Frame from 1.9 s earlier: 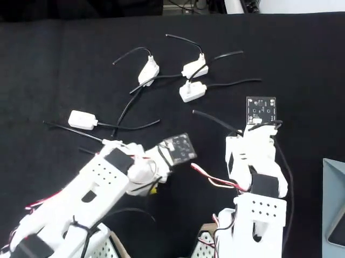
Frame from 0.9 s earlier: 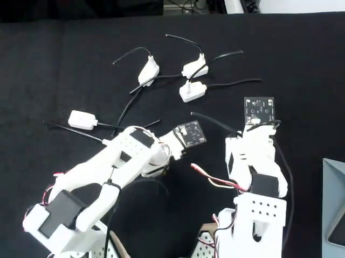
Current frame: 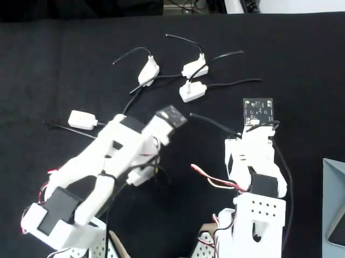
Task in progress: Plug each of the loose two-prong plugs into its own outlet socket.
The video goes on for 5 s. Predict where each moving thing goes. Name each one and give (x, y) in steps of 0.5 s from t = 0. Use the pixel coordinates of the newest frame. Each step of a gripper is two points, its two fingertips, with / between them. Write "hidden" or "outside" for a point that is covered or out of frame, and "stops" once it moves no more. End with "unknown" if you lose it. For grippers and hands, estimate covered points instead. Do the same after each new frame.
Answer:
white outlet socket with black cord: (141, 174) (132, 162) (132, 162) (132, 162) (132, 162) (132, 162) (137, 158) (145, 151) (161, 134) stops
white two-prong plug with black cord: (246, 141) (242, 143) (221, 149) (189, 150) (158, 151) (142, 151) hidden hidden hidden hidden hidden
left gripper: (144, 161)/(157, 171) (128, 144)/(143, 151) (112, 141)/(128, 148) (74, 152)/(89, 154) (55, 156)/(70, 155) stops
right gripper: (245, 148)/(253, 142) (241, 149)/(249, 143) (219, 155)/(227, 147) (186, 156)/(193, 148) (155, 157)/(161, 148) (139, 157)/(145, 148) (140, 153)/(147, 145) (148, 147)/(155, 139) (164, 131)/(171, 124) stops

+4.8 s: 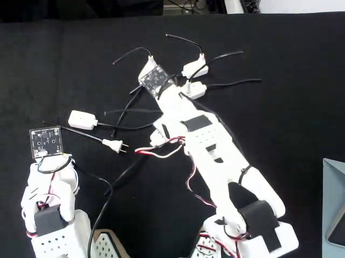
white outlet socket with black cord: (162, 134) (163, 133) (163, 132) (162, 137) (164, 138) (164, 138) (164, 138) hidden hidden hidden (161, 120)
white two-prong plug with black cord: hidden hidden hidden hidden (169, 131) (169, 131) (169, 131) hidden hidden hidden (159, 97)
left gripper: (53, 155)/(68, 154) (53, 155)/(68, 154) (53, 155)/(68, 154) (55, 154)/(74, 153) (59, 152)/(88, 150) (88, 151)/(117, 158) (119, 151)/(146, 167) (146, 146)/(168, 167) (154, 135)/(173, 154) (153, 128)/(169, 142) (155, 114)/(168, 124)
right gripper: (164, 130)/(172, 123) (165, 129)/(173, 121) (167, 128)/(175, 120) (164, 134)/(174, 125) (165, 136)/(180, 126) (197, 130)/(215, 124) (220, 129)/(239, 126) (230, 131)/(248, 130) (238, 131)/(256, 131) stops

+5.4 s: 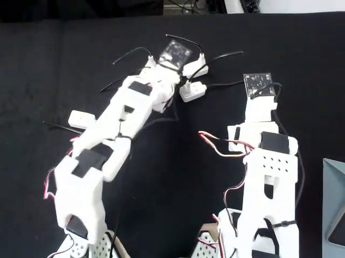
white outlet socket with black cord: (164, 99) (174, 90) stops
white two-prong plug with black cord: (159, 77) (166, 78) stops
left gripper: (157, 92)/(171, 102) (152, 76)/(167, 82) (133, 70)/(148, 75) (95, 83)/(111, 85) (47, 126)/(67, 125) (47, 139)/(72, 135) stops
right gripper: (238, 131)/(256, 131) (238, 131)/(256, 131) (236, 132)/(253, 131) (212, 136)/(229, 131) (149, 148)/(161, 135) (112, 152)/(122, 137) (109, 153)/(118, 138) (109, 153)/(118, 139) (107, 153)/(115, 140) (109, 152)/(116, 141) (111, 150)/(116, 141)

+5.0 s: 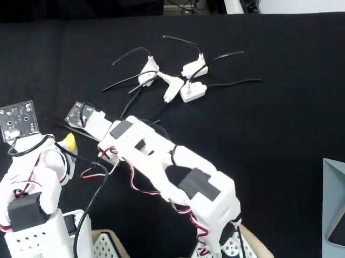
white two-prong plug with black cord: hidden hidden hidden (154, 137) (182, 148) (188, 155) (189, 157) (189, 157) (185, 156) (183, 154) (186, 149)
left gripper: (45, 140)/(72, 133) (45, 140)/(72, 134) (46, 140)/(73, 134) (48, 140)/(74, 135) (52, 141)/(78, 138) (59, 145)/(81, 143) (59, 145)/(81, 143) (59, 145)/(81, 143) (59, 145)/(81, 143) (59, 144)/(81, 143) (62, 141)/(85, 140)
right gripper: (111, 150)/(116, 141) (122, 146)/(128, 137) (133, 141)/(140, 132) (151, 142)/(159, 134) (178, 152)/(187, 146) (184, 159)/(193, 153) (184, 161)/(194, 155) (184, 161)/(194, 155) (181, 160)/(190, 154) (180, 159)/(189, 153) (182, 154)/(191, 149)

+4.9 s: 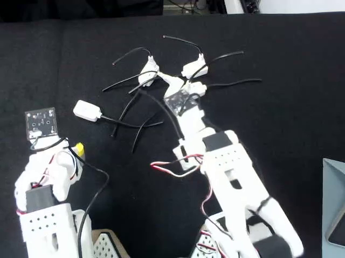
white two-prong plug with black cord: (185, 149) (187, 148) (188, 148) (188, 148) (188, 150) (188, 150) (196, 148) (205, 145) stops
white outlet socket with black cord: (88, 111) (88, 111) (88, 111) (88, 111) (88, 111) (84, 109) (77, 97) (106, 117) (128, 162) (135, 181) hidden
left gripper: (59, 144)/(81, 143) (73, 130)/(99, 127) (78, 123)/(105, 114) (79, 120)/(103, 102) (81, 118)/(95, 103) (77, 112)/(92, 103) (72, 99)/(89, 98) (96, 118)/(107, 130) (115, 157)/(124, 171) (122, 178)/(132, 191) (130, 187)/(141, 200)
right gripper: (182, 154)/(191, 149) (183, 152)/(192, 147) (184, 152)/(193, 147) (184, 153)/(193, 148) (184, 155)/(194, 150) (184, 155)/(194, 150) (191, 152)/(201, 148) (201, 149)/(210, 146) stops

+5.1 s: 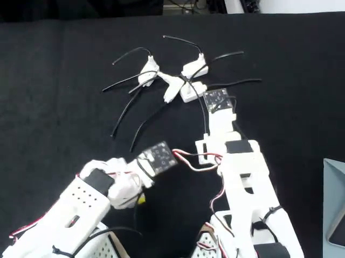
white two-prong plug with black cord: (207, 144) (207, 144) (207, 144) (207, 144) (207, 144) (207, 144) (207, 144) (207, 144) (207, 144) (205, 144) (195, 145)
white outlet socket with black cord: hidden (134, 182) (129, 175) (119, 167) (118, 164) (119, 164) (120, 165) (121, 166) (124, 169) (130, 174) (130, 174)
left gripper: (132, 189)/(143, 202) (131, 178)/(143, 190) (126, 173)/(139, 184) (112, 156)/(127, 164) (113, 154)/(129, 162) (116, 156)/(132, 164) (115, 152)/(130, 160) (111, 149)/(126, 156) (109, 151)/(124, 158) (116, 157)/(130, 165) (107, 155)/(121, 162)
right gripper: (203, 148)/(212, 145) (203, 148)/(212, 145) (203, 148)/(212, 145) (203, 148)/(212, 145) (203, 148)/(212, 145) (203, 148)/(212, 145) (203, 148)/(212, 145) (203, 148)/(212, 145) (203, 148)/(212, 145) (200, 148)/(210, 145) (191, 149)/(201, 145)

